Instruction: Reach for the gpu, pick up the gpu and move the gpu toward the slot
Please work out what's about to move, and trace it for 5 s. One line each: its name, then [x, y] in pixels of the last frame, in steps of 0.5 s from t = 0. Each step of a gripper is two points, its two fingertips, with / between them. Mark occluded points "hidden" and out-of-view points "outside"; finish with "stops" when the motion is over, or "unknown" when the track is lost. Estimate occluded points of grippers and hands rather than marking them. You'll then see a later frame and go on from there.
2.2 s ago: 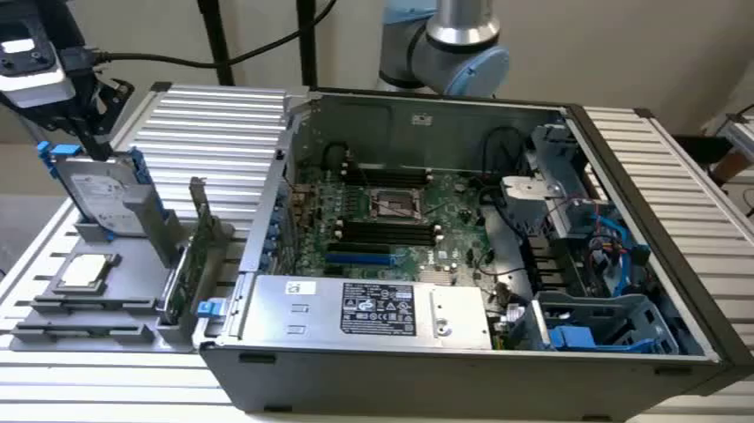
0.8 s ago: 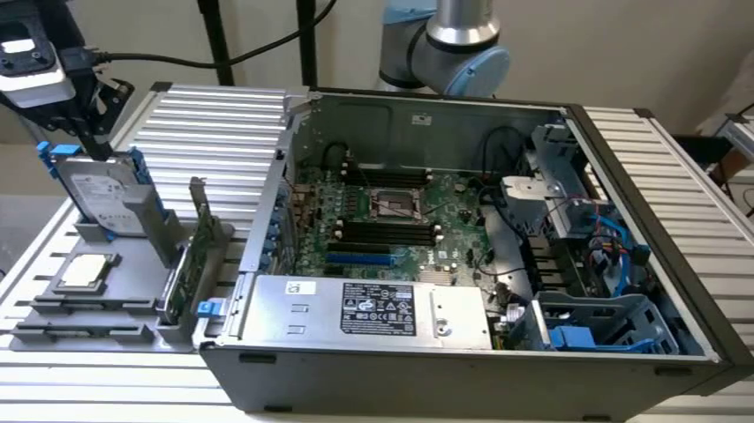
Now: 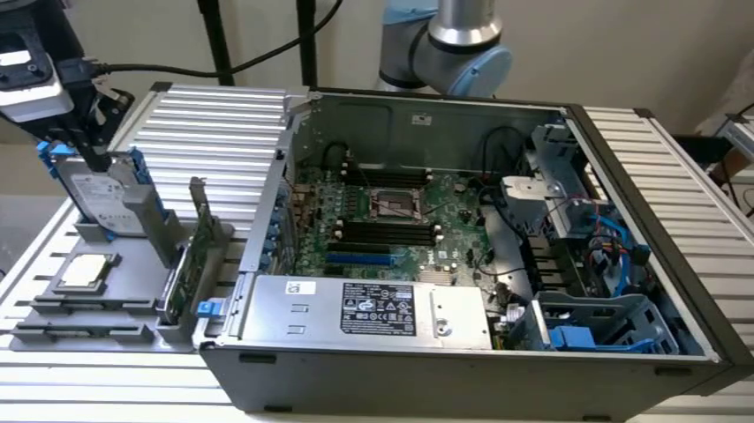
black two-finger gripper: [97, 170]/[106, 169] [110, 179]/[119, 177] [123, 187]/[132, 186] [136, 195]/[145, 194] [149, 205]/[159, 204] [155, 211]/[164, 210] [158, 214]/[167, 213] [158, 214]/[167, 213] [153, 212]/[170, 211] [148, 211]/[173, 211] [144, 213]/[175, 213]

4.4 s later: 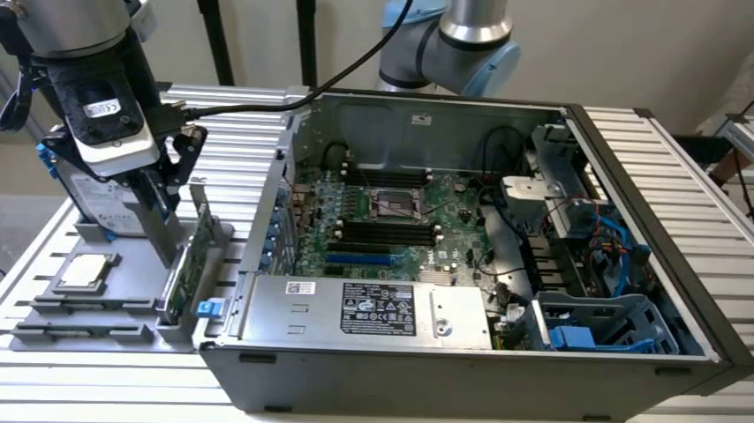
black two-finger gripper: [148, 210]/[173, 210] [145, 212]/[174, 212] [141, 215]/[176, 215] [138, 217]/[177, 217] [142, 223]/[180, 222] [145, 228]/[183, 227] [148, 234]/[185, 233] [150, 240]/[188, 239] [153, 246]/[191, 244] [157, 249]/[194, 248] [160, 252]/[197, 251]

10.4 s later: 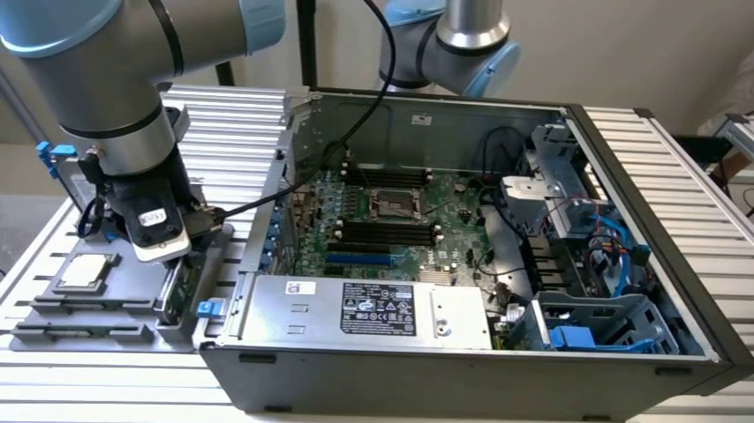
green graphics card: [186, 262] [186, 262] [186, 261] [185, 261] [184, 260] [179, 254] [175, 248] [170, 241] [168, 232] [165, 223] [166, 213]
black two-finger gripper: [180, 266]/[192, 264] [180, 265]/[192, 264] [180, 264]/[191, 263] [179, 264]/[191, 263] [178, 262]/[190, 260] [172, 253]/[186, 252] [167, 245]/[181, 244] [162, 236]/[177, 235] [158, 223]/[175, 222] [155, 211]/[172, 210] [155, 198]/[173, 197]

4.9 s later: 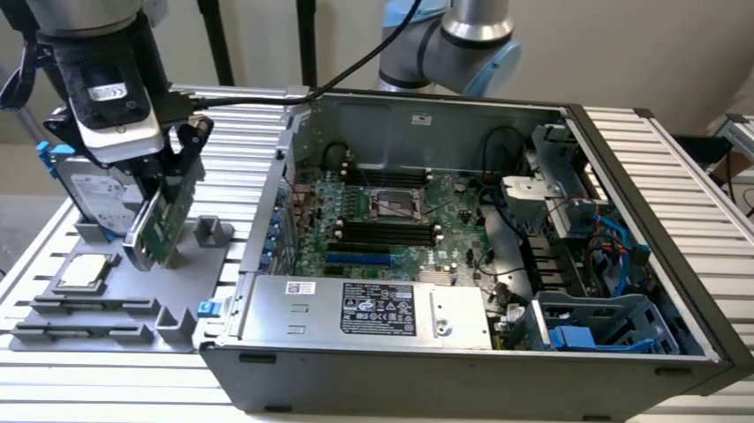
green graphics card: [163, 215] [178, 205] [193, 194] [208, 183] [225, 175] [250, 173] [272, 172] [298, 172] [326, 172] [353, 172] [379, 172]
black two-finger gripper: [152, 201]/[170, 200] [168, 188]/[187, 187] [184, 174]/[204, 174] [200, 161]/[221, 161] [218, 150]/[240, 150] [244, 150]/[265, 150] [269, 151]/[290, 151] [295, 153]/[315, 153] [322, 154]/[342, 154] [346, 156]/[366, 156] [371, 156]/[391, 157]

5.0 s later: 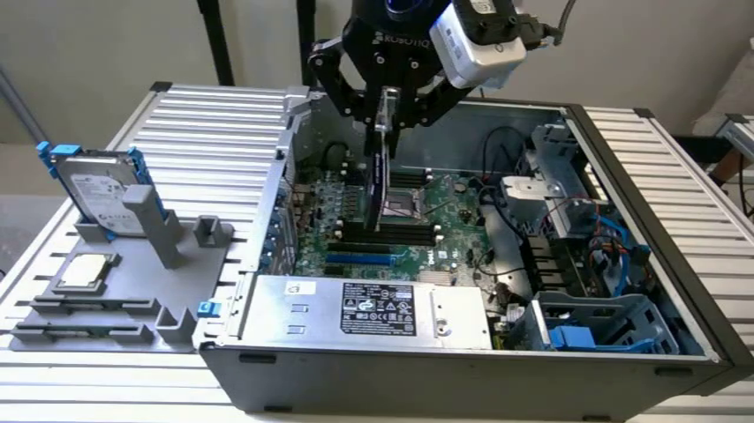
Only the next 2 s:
green graphics card: [379, 172] [389, 170] [398, 169] [408, 168] [417, 167]
black two-finger gripper: [371, 156]/[391, 157] [380, 155]/[400, 156] [389, 154]/[409, 155] [398, 153]/[419, 154] [408, 152]/[428, 153]

